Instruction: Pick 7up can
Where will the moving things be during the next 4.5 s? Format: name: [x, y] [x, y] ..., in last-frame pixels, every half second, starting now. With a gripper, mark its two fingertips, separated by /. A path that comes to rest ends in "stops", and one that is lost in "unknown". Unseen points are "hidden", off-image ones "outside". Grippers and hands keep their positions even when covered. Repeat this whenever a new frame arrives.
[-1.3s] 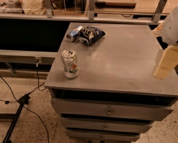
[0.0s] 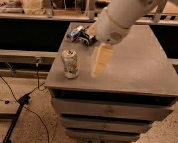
7up can: [70, 64] [70, 64] [70, 64] [70, 64] [70, 64] [70, 64] [70, 64] [69, 63] [69, 53] [68, 44]
robot gripper: [94, 76]/[86, 32] [90, 76]/[82, 32] [81, 75]/[76, 34] [72, 74]/[69, 36] [64, 73]/[63, 37] [66, 75]/[64, 42] [64, 73]/[62, 49] [62, 69]/[61, 52] [60, 58]/[59, 43] [59, 48]/[58, 33]

